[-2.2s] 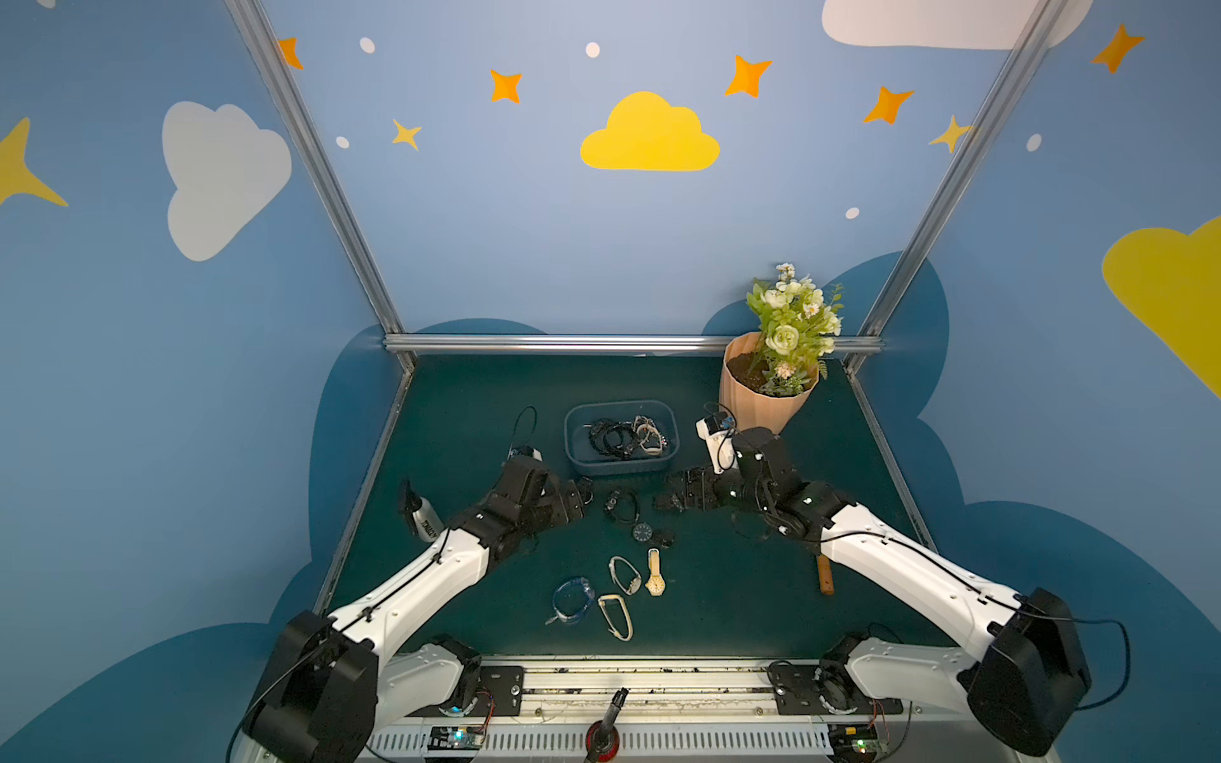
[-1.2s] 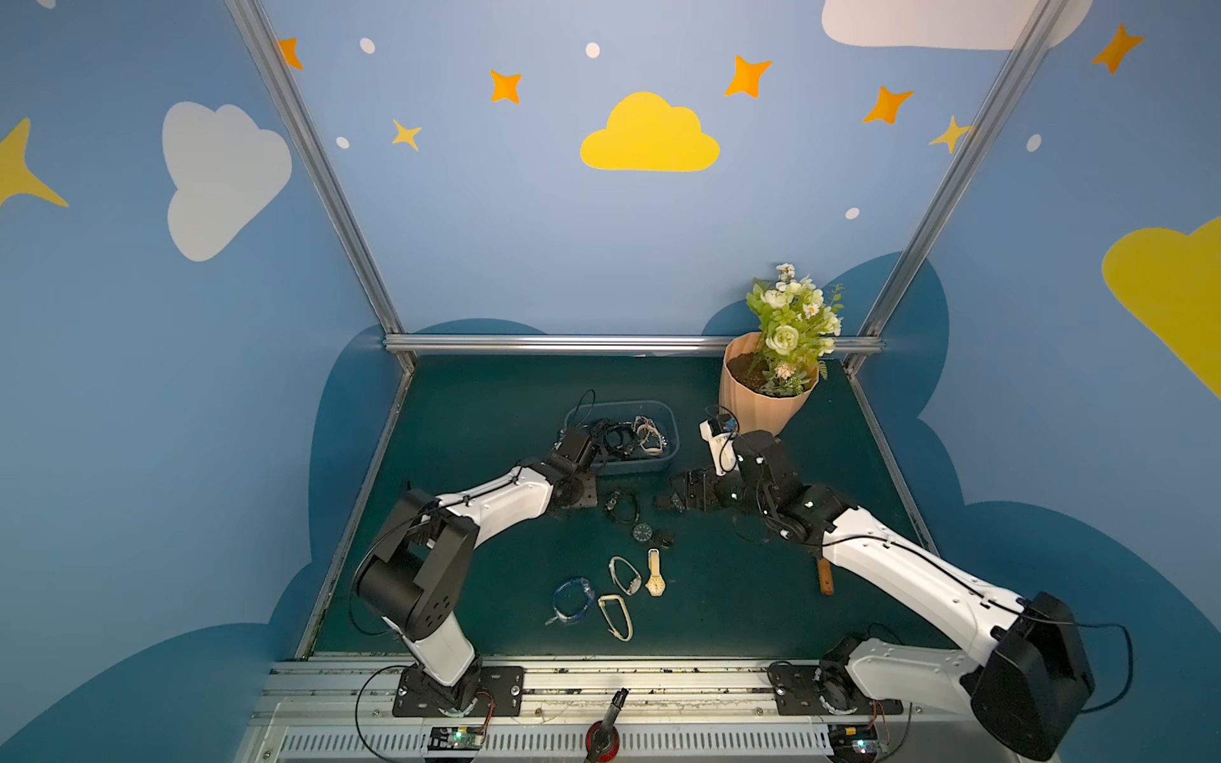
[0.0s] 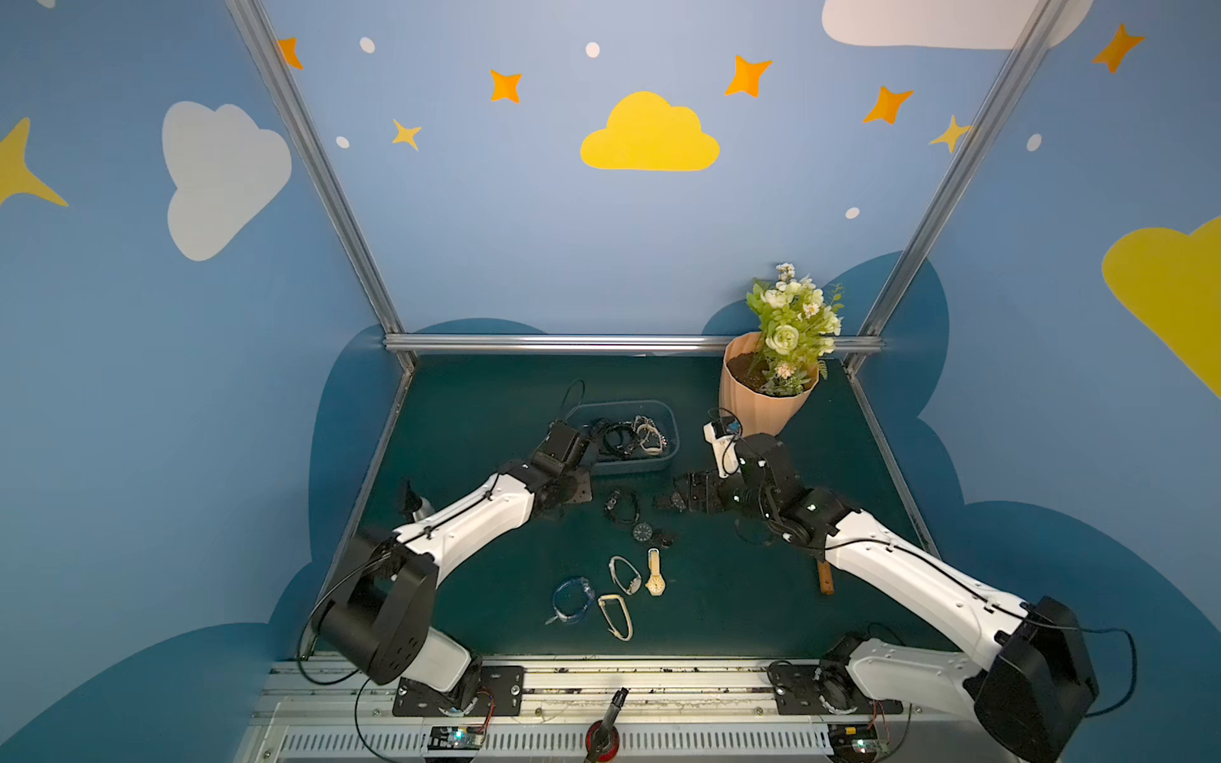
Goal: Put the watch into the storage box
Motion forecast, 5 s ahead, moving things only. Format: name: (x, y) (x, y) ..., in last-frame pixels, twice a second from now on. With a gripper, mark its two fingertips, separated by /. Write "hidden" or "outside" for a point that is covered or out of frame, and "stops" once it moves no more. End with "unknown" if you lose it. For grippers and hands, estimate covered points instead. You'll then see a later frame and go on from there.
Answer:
small black watch: (582, 490) (583, 455) (595, 437) (591, 447) stops
black round-faced watch: (651, 536) (651, 536) (651, 536) (651, 536) (651, 536) (651, 536) (651, 536) (651, 536) (650, 536) (652, 533) (665, 511)
left gripper: (589, 488)/(588, 496) (589, 451)/(586, 458) (601, 432)/(597, 437) (600, 440)/(593, 445) (596, 434)/(590, 450) (582, 436)/(588, 463) (559, 471)/(572, 500) stops
right gripper: (679, 477)/(679, 507) (680, 477)/(680, 508) (685, 477)/(685, 509) (685, 477)/(685, 509) (683, 479)/(683, 511) (680, 485)/(680, 516) (671, 502)/(672, 532) (662, 526)/(660, 547) (659, 532)/(660, 547) (660, 533)/(662, 542) (670, 510)/(671, 519)

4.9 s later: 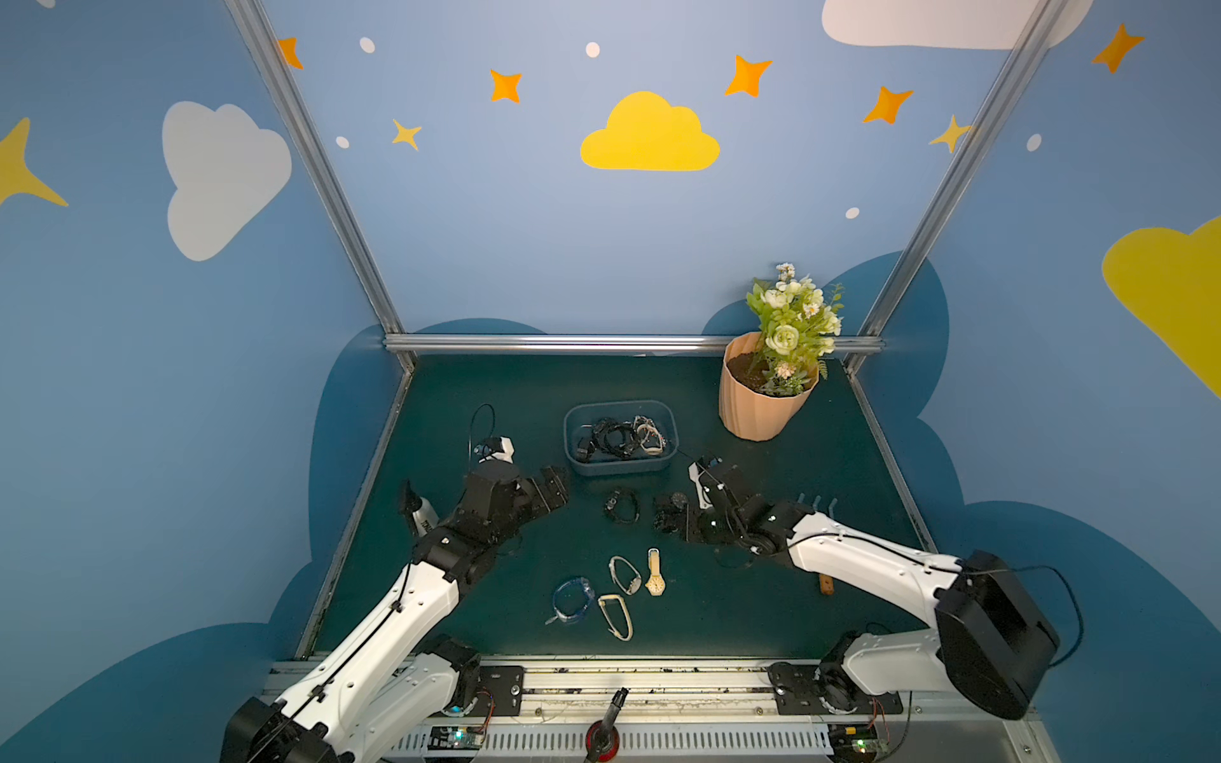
black round-faced watch: (664, 521) (668, 473) (662, 437) (656, 437) stops
blue watch: (570, 601) (570, 601) (570, 601) (570, 601) (570, 601) (570, 601) (570, 601) (570, 601) (570, 601) (575, 587) (584, 555)
left gripper: (557, 471)/(568, 500) (553, 475)/(565, 504) (549, 490)/(557, 521) (542, 500)/(549, 530) (542, 502)/(549, 532) (544, 510)/(549, 540) (544, 542)/(546, 569) (554, 567)/(550, 593) (567, 583)/(560, 607) (573, 579)/(567, 594) (580, 551)/(576, 561)
right gripper: (668, 519)/(670, 528) (677, 473)/(677, 483) (670, 435)/(670, 443) (664, 433)/(666, 441) (660, 431)/(664, 444) (665, 415)/(667, 443) (677, 426)/(679, 456) (680, 430)/(682, 461) (681, 433)/(683, 463) (683, 436)/(685, 467) (687, 441)/(687, 471)

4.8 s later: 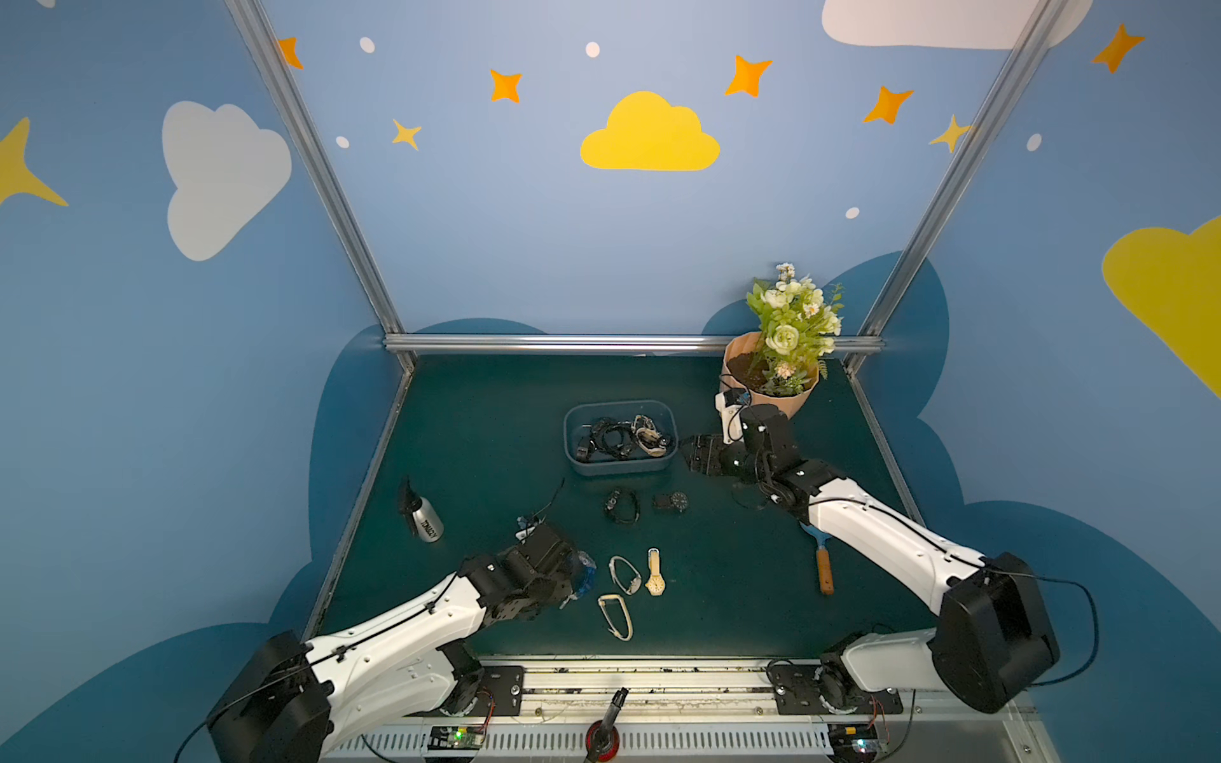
blue watch: (578, 578) (588, 522) (613, 471) (634, 446) (645, 437) stops
left gripper: (576, 574)/(570, 584) (583, 519)/(581, 529) (611, 469)/(608, 479) (635, 444)/(631, 452) (647, 435)/(640, 441) (648, 413)/(640, 436) (597, 456)/(600, 488) (565, 492)/(570, 525) stops
right gripper: (685, 439)/(687, 469) (689, 444)/(690, 475) (694, 451)/(697, 481) (699, 456)/(703, 487) (702, 460)/(708, 492) (701, 461)/(707, 493) (695, 469)/(698, 500) (674, 490)/(677, 523) (663, 519)/(671, 540) (653, 547)/(664, 558) (648, 562)/(659, 565)

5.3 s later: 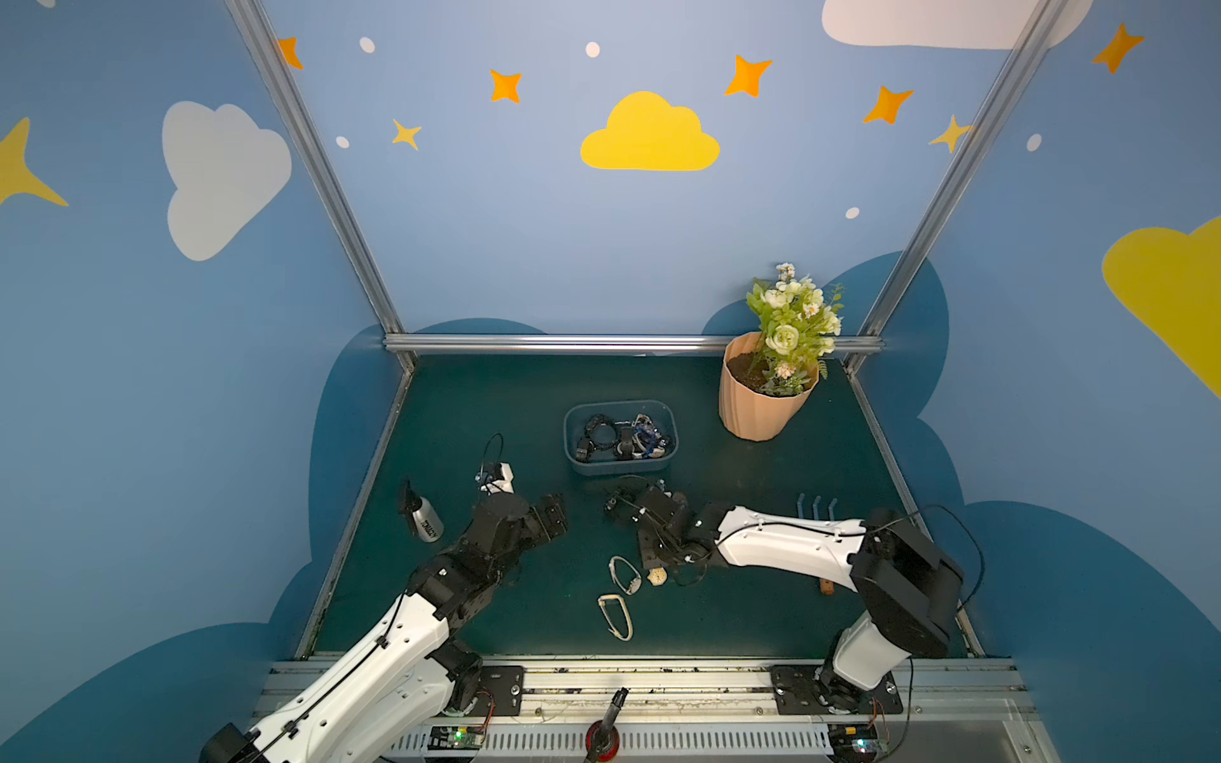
beige watch: (656, 565) (666, 505) (645, 443) (622, 425) (612, 430) stops
left gripper: (555, 496)/(567, 528) (559, 500)/(568, 532) (556, 507)/(564, 539) (551, 512)/(561, 544) (551, 513)/(561, 546) (553, 513)/(562, 545) (576, 505)/(580, 536) (605, 540)/(602, 567) (619, 556)/(614, 578) (625, 555)/(620, 570) (632, 547)/(628, 558)
right gripper: (651, 559)/(658, 561) (662, 498)/(666, 507) (644, 434)/(647, 444) (618, 416)/(623, 424) (607, 415)/(615, 426) (611, 396)/(620, 423) (674, 443)/(674, 473) (684, 456)/(686, 488) (692, 464)/(695, 497) stops

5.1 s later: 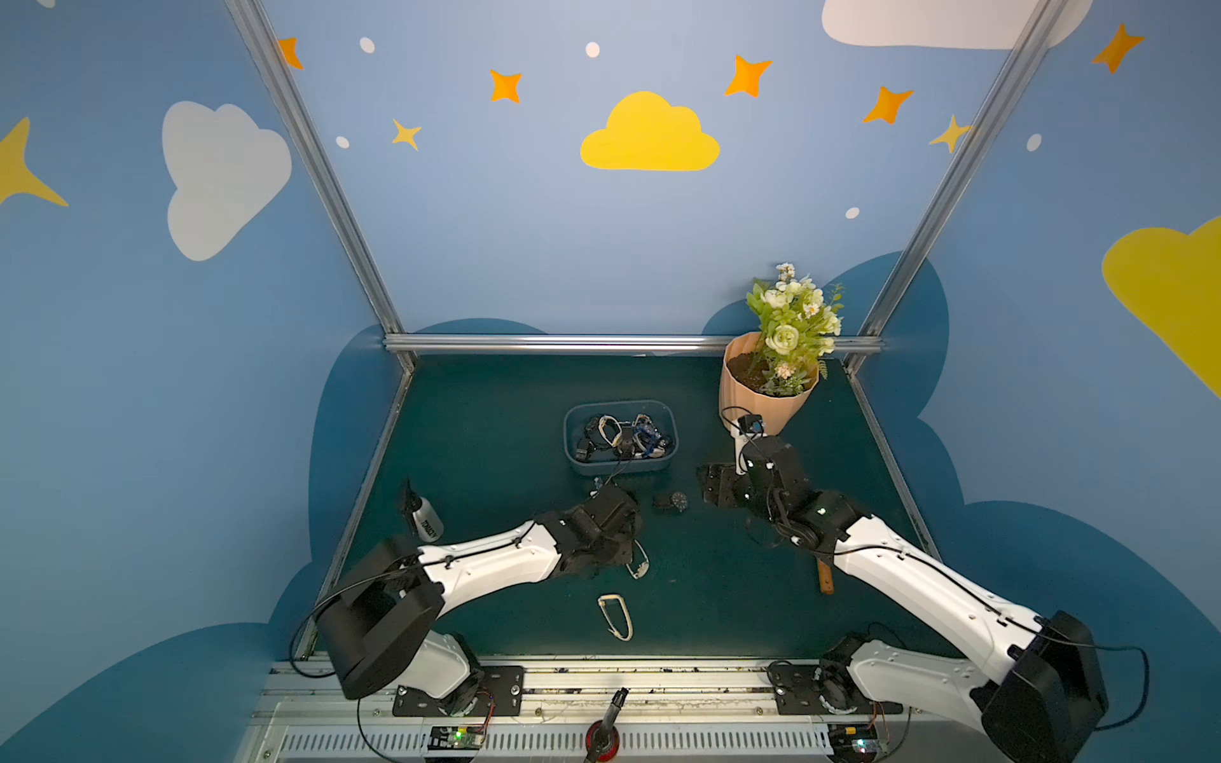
white thin-strap watch: (635, 559) (614, 503) (584, 452) (593, 438) (599, 447) stops
left gripper: (633, 546)/(630, 555) (606, 490)/(603, 500) (580, 441)/(576, 450) (591, 426)/(586, 434) (600, 427)/(591, 443) (594, 430)/(588, 458) (570, 454)/(576, 481) (559, 468)/(568, 497) (548, 483)/(559, 513) (542, 492)/(553, 522) (540, 498)/(549, 528)
right gripper: (698, 467)/(702, 502) (698, 467)/(702, 502) (698, 467)/(702, 502) (700, 465)/(704, 499) (706, 463)/(709, 498) (705, 465)/(709, 499) (690, 488)/(695, 520) (664, 534)/(673, 567) (638, 580)/(650, 613) (623, 600)/(636, 626) (616, 601)/(628, 616)

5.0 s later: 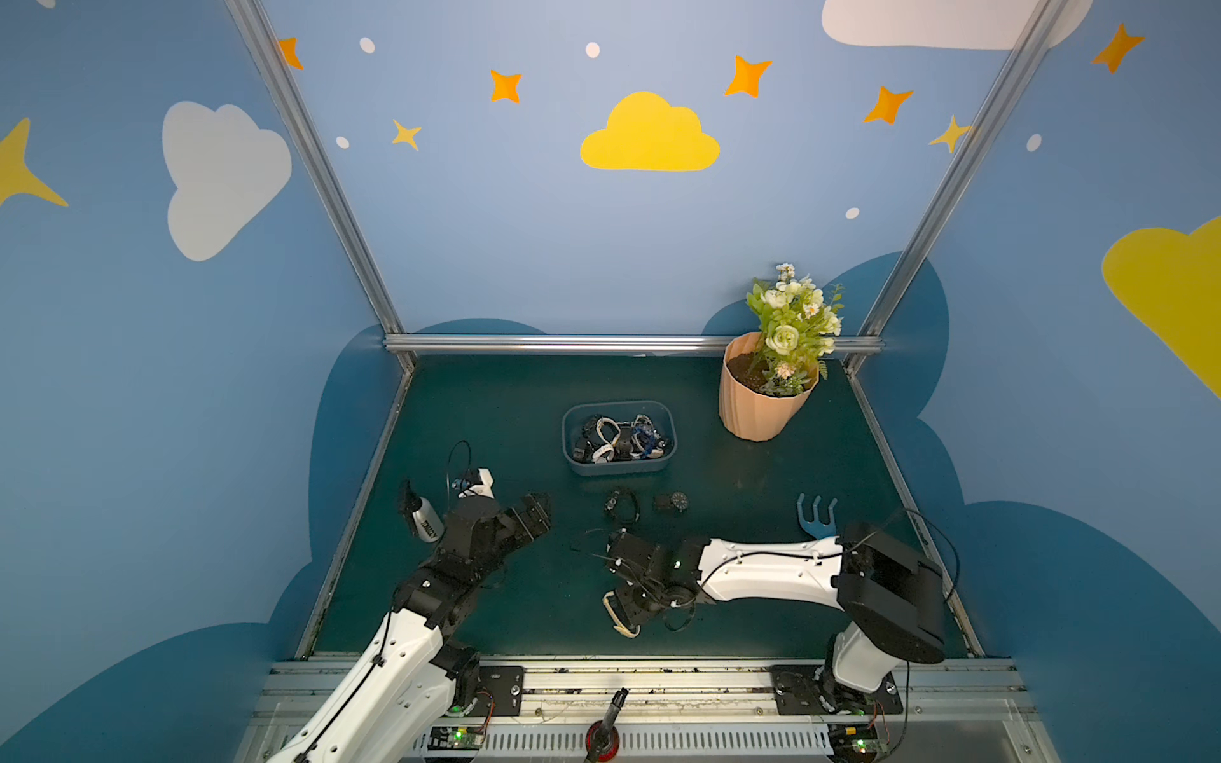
cream loop-strap watch: (620, 614) (643, 543) (661, 472) (664, 417) (662, 409) (655, 419) stops
left gripper: (540, 498)/(549, 528) (541, 497)/(551, 528) (542, 496)/(551, 528) (542, 496)/(551, 528) (544, 498)/(551, 529) (544, 500)/(552, 530) (548, 496)/(555, 527) (569, 484)/(575, 516) (608, 482)/(608, 512) (639, 500)/(632, 525) (651, 513)/(639, 528)
right gripper: (616, 601)/(628, 616) (645, 534)/(652, 547) (666, 467)/(670, 477) (665, 414)/(669, 421) (660, 405)/(666, 412) (652, 416)/(660, 422) (647, 408)/(658, 423) (665, 400)/(670, 430) (690, 442)/(693, 475) (700, 465)/(703, 497) (702, 467)/(706, 500)

